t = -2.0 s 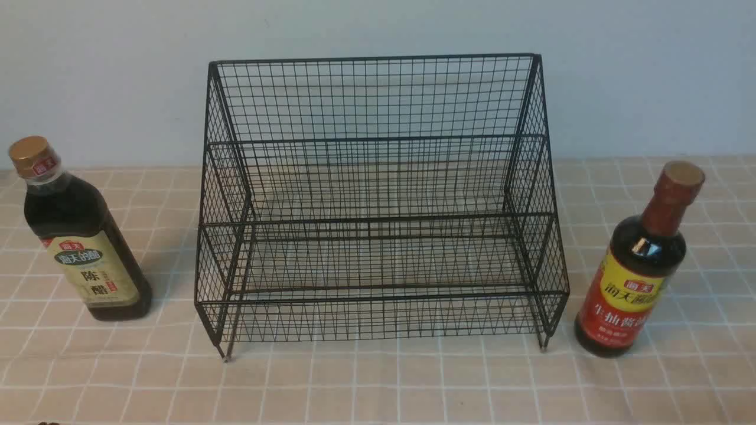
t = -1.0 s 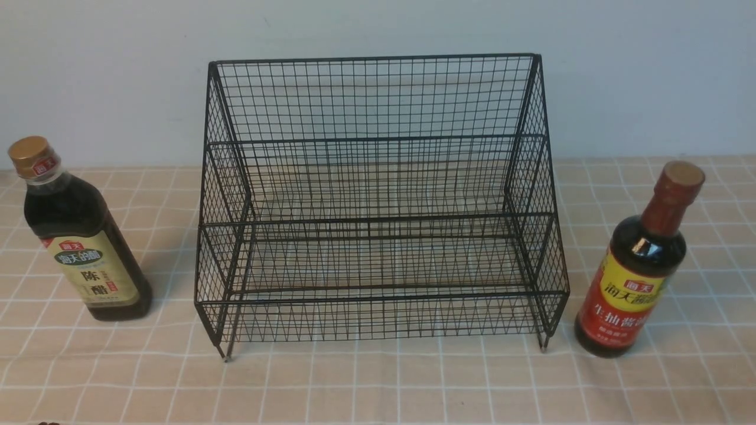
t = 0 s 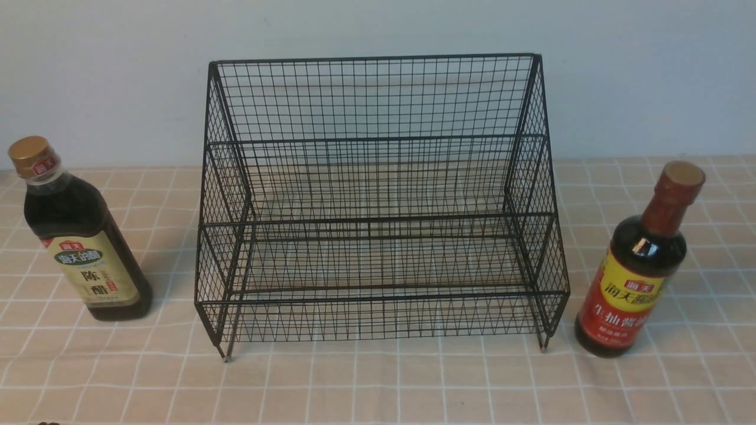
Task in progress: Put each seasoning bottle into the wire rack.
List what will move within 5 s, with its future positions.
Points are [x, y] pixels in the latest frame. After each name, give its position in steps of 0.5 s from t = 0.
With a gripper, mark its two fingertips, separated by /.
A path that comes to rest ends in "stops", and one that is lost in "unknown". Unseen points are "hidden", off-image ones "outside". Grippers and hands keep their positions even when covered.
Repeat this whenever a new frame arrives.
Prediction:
soy sauce bottle with red and yellow label: [637, 266] [637, 266] [637, 266] [637, 266] [649, 239] [685, 121] [619, 83] [519, 109] [502, 117] [489, 133] [482, 185]
robot's right gripper: outside outside [647, 152]/[700, 151] [618, 185]/[669, 177] [627, 188]/[656, 179] outside outside outside outside [460, 23]/[488, 14] [457, 103]/[482, 94]

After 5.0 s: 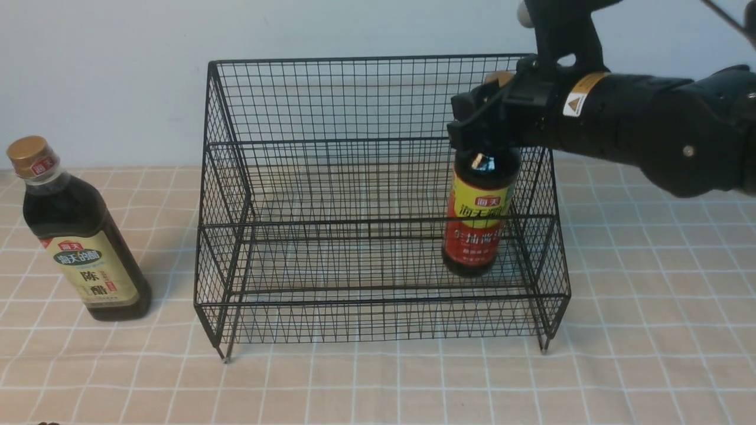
robot's left gripper: outside outside outside outside outside outside outside [44, 412]/[44, 412] outside outside/[26, 125] outside/[63, 121]
robot's right gripper: [457, 103]/[482, 94] [496, 80]/[540, 66] outside outside outside outside stops

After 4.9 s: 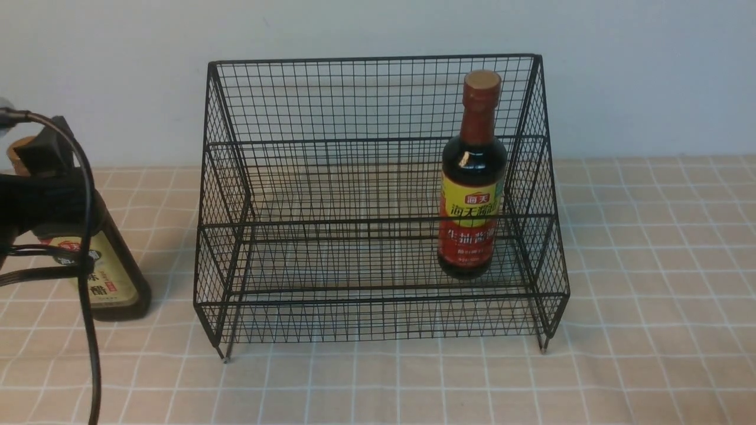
vinegar bottle with beige label: [83, 237] [83, 237] [83, 237] [84, 237] [85, 237] [98, 227] [132, 199] [167, 171] [213, 161] [242, 197] [251, 219]
robot's left gripper: outside/[67, 126] outside/[61, 129] outside/[67, 134] [2, 155]/[73, 145] [33, 153]/[82, 148] [44, 148]/[81, 145] [1, 72]/[45, 71] outside [178, 32]/[215, 30] [212, 84]/[246, 82] [241, 118]/[273, 123]

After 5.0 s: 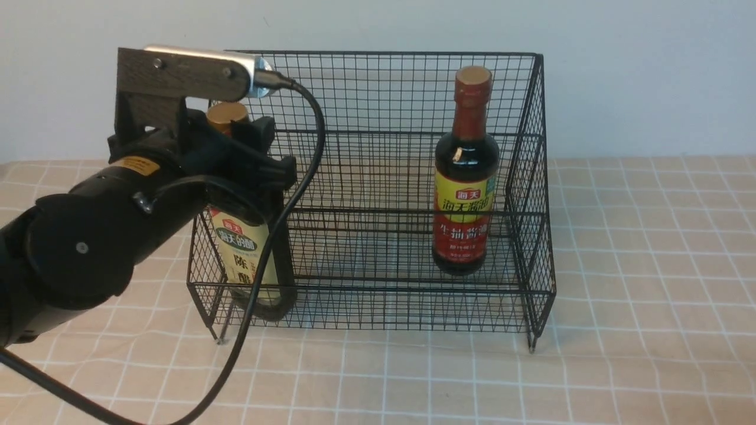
robot's left gripper: [242, 120]/[274, 125] [240, 113]/[283, 121] [230, 90]/[234, 92] [235, 338]/[235, 338] [227, 297]/[227, 297] [257, 272]/[257, 272] [262, 273]/[262, 273] [175, 257]/[175, 257] [47, 359]/[47, 359] [37, 400]/[37, 400] [31, 414]/[31, 414]

